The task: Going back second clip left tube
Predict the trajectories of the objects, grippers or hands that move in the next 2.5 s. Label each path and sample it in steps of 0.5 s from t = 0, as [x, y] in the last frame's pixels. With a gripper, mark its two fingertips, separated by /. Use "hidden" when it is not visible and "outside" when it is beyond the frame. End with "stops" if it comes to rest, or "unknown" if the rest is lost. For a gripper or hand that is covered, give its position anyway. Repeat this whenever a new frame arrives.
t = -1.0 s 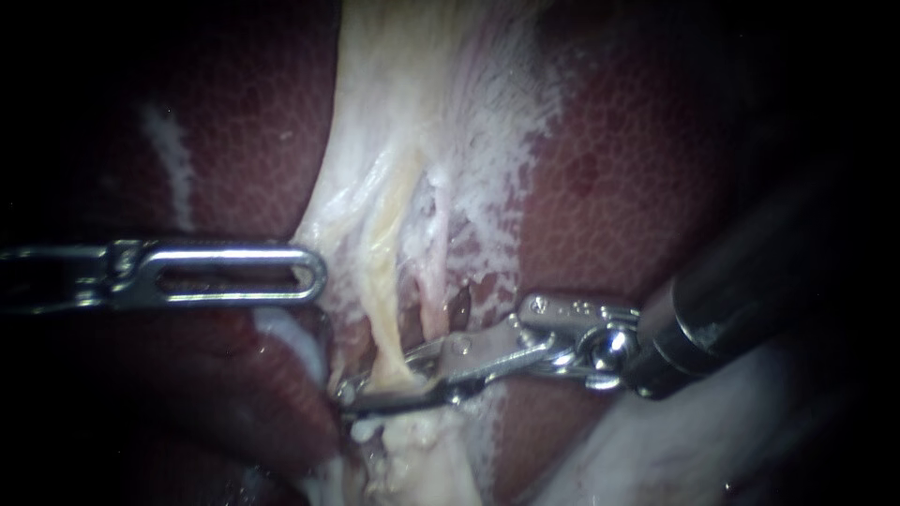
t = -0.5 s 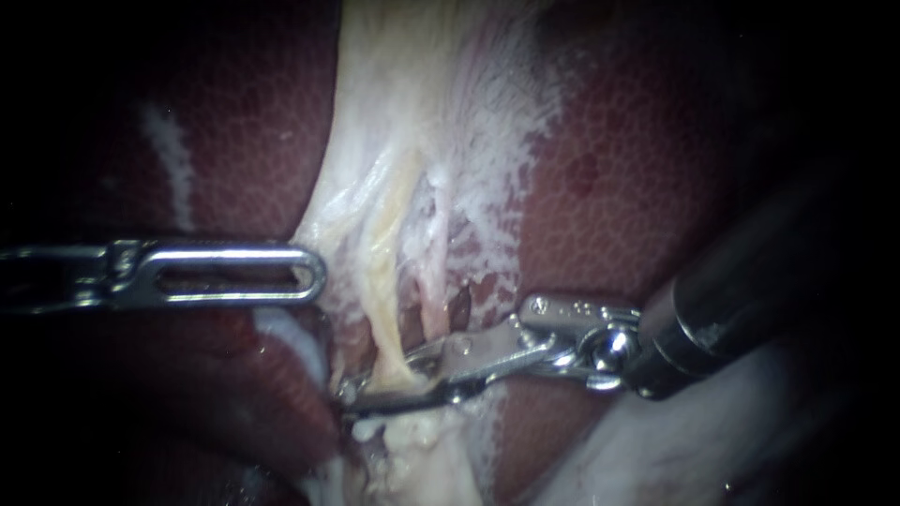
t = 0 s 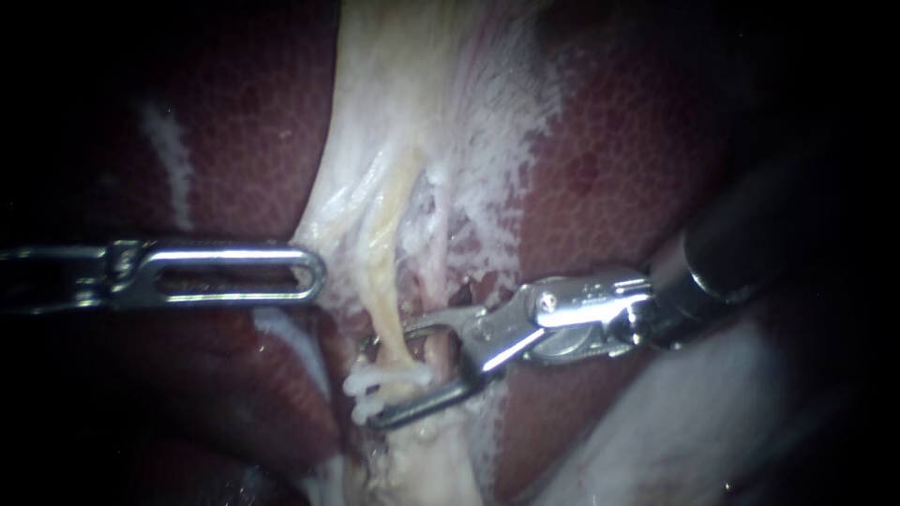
white surgical clip: [387, 378] [389, 379] [390, 379] [394, 379] [402, 378] [408, 377]
gallbladder with yellowish duct: [390, 200] [390, 200] [390, 200] [394, 199] [408, 198] [418, 197]
left gripper: [323, 270]/[322, 280] [323, 270]/[322, 280] [325, 270]/[324, 280] [336, 270]/[334, 280] [363, 273]/[362, 283] [387, 275]/[385, 285]
right gripper: [363, 344]/[374, 423] [400, 330]/[409, 421] [494, 283]/[507, 381] [548, 247]/[563, 349] [555, 242]/[571, 345] [557, 243]/[572, 346]

